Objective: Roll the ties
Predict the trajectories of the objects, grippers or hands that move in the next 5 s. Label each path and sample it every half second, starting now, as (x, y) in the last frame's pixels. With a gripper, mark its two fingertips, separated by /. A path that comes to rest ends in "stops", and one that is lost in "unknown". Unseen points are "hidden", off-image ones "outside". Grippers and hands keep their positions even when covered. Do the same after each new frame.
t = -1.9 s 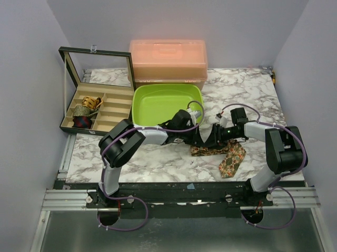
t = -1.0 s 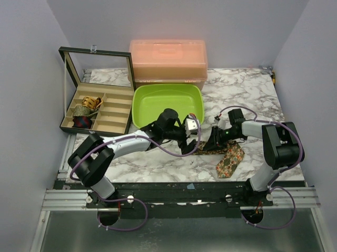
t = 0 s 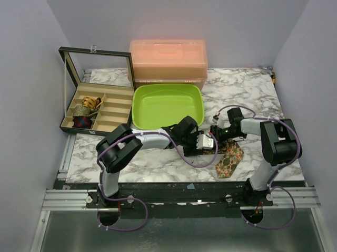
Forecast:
floral patterned tie: (223, 155) (223, 155) (223, 155) (223, 155) (222, 155) (221, 154) (221, 154) (221, 153) (220, 151) (219, 151) (220, 146)
robot's left gripper: (199, 145)/(198, 155) (198, 147)/(198, 153) (198, 144)/(197, 154) (201, 146)/(201, 151) (200, 146)/(200, 150) (200, 146)/(200, 149) (199, 145)/(199, 148) (200, 144)/(200, 147) (199, 143)/(199, 146) stops
robot's right gripper: (202, 148)/(205, 150) (200, 144)/(205, 148) (203, 148)/(205, 149) (202, 147)/(204, 148) (234, 123)/(238, 124) (236, 161)/(238, 149) (235, 174)/(231, 161) (234, 171)/(229, 159) (226, 172)/(220, 161) (221, 174)/(218, 167) (217, 160)/(217, 160)

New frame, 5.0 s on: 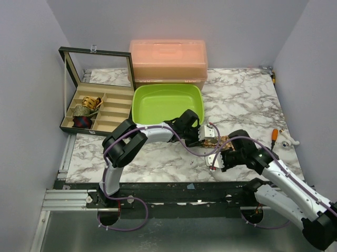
floral patterned tie: (220, 147) (221, 140) (226, 139) (231, 139) (236, 139) (236, 139) (236, 141) (236, 141) (236, 141) (234, 141) (233, 140)
robot's left gripper: (198, 142)/(198, 145) (196, 140)/(196, 143) (196, 140)/(196, 143) (195, 141)/(195, 144) (194, 142)/(194, 145) (194, 142)/(194, 146) (199, 144)/(199, 147) (199, 145)/(199, 148) (199, 145)/(199, 148) (191, 143)/(193, 154) (185, 142)/(189, 153)
robot's right gripper: (217, 159)/(217, 159) (230, 126)/(230, 126) (250, 126)/(255, 121) (229, 125)/(234, 122) (203, 138)/(207, 139) (196, 140)/(199, 142) (201, 143)/(204, 145) (201, 143)/(205, 145) (202, 143)/(204, 144) (204, 145)/(204, 145) (204, 145)/(204, 145)

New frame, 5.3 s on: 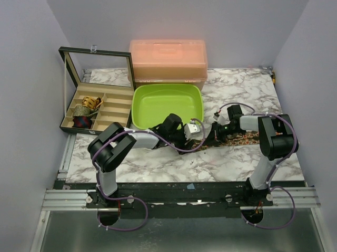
robot's left gripper: (190, 142)/(193, 151) (187, 143)/(191, 154) (187, 144)/(188, 148) (197, 143)/(198, 148) (200, 142)/(201, 146) (198, 143)/(199, 147) (198, 143)/(199, 147) (199, 143)/(199, 147) (199, 143)/(199, 147) (193, 140)/(196, 152) (191, 140)/(195, 153)
robot's right gripper: (204, 145)/(204, 145) (201, 145)/(201, 145) (201, 144)/(201, 144) (201, 146)/(201, 146) (200, 145)/(200, 145) (207, 139)/(210, 140) (203, 143)/(208, 146) (202, 139)/(206, 141) (202, 141)/(205, 144) (205, 143)/(205, 143) (203, 144)/(203, 144)

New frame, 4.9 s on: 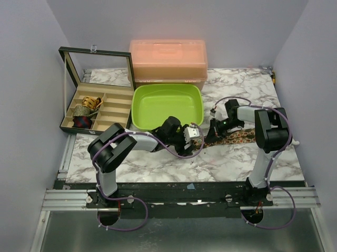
robot's left gripper: (190, 141)/(193, 154) (194, 145)/(196, 152) (204, 143)/(206, 150) (204, 142)/(204, 148) (203, 141)/(204, 146) (201, 142)/(202, 147) (201, 142)/(202, 147) (201, 141)/(202, 148) (191, 140)/(193, 153) (195, 140)/(197, 148) (199, 143)/(200, 146)
robot's right gripper: (205, 143)/(205, 143) (201, 150)/(201, 150) (199, 149)/(199, 149) (200, 148)/(200, 148) (204, 143)/(206, 143) (205, 139)/(209, 142) (201, 142)/(203, 143) (201, 143)/(201, 143) (200, 144)/(200, 144) (200, 145)/(200, 145) (201, 143)/(203, 144)

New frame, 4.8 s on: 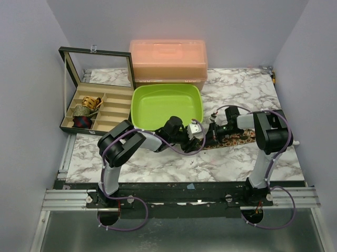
floral patterned tie: (231, 140) (233, 141) (232, 140) (231, 139) (231, 140) (232, 140) (232, 141) (231, 142) (231, 142) (229, 143) (223, 144)
robot's left gripper: (197, 141)/(199, 148) (200, 142)/(201, 146) (198, 141)/(200, 149) (195, 139)/(199, 151) (197, 139)/(202, 151) (203, 142)/(205, 148) (203, 142)/(204, 148) (203, 143)/(204, 149) (202, 141)/(204, 151) (196, 139)/(199, 152) (182, 140)/(188, 155)
robot's right gripper: (200, 145)/(200, 145) (202, 139)/(207, 142) (204, 144)/(205, 144) (205, 143)/(205, 143) (205, 145)/(205, 145) (204, 146)/(204, 146) (205, 143)/(208, 145) (203, 138)/(208, 141) (205, 144)/(206, 144) (205, 144)/(205, 144) (195, 146)/(195, 146)

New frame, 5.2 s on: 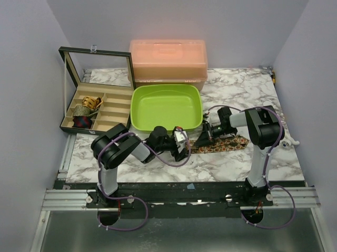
robot's left gripper: (186, 140)/(191, 154) (194, 145)/(195, 149) (193, 144)/(194, 149) (194, 144)/(195, 150) (192, 139)/(195, 154) (197, 135)/(200, 150) (199, 144)/(199, 150) (195, 145)/(196, 150) (193, 141)/(195, 146) (195, 142)/(196, 147) (194, 140)/(197, 150)
robot's right gripper: (194, 147)/(194, 147) (193, 146)/(194, 147) (194, 145)/(197, 148) (198, 147)/(198, 147) (200, 148)/(200, 148) (200, 147)/(200, 147) (201, 147)/(203, 148) (208, 145)/(210, 147) (208, 146)/(210, 147) (200, 137)/(205, 141) (199, 142)/(199, 142)

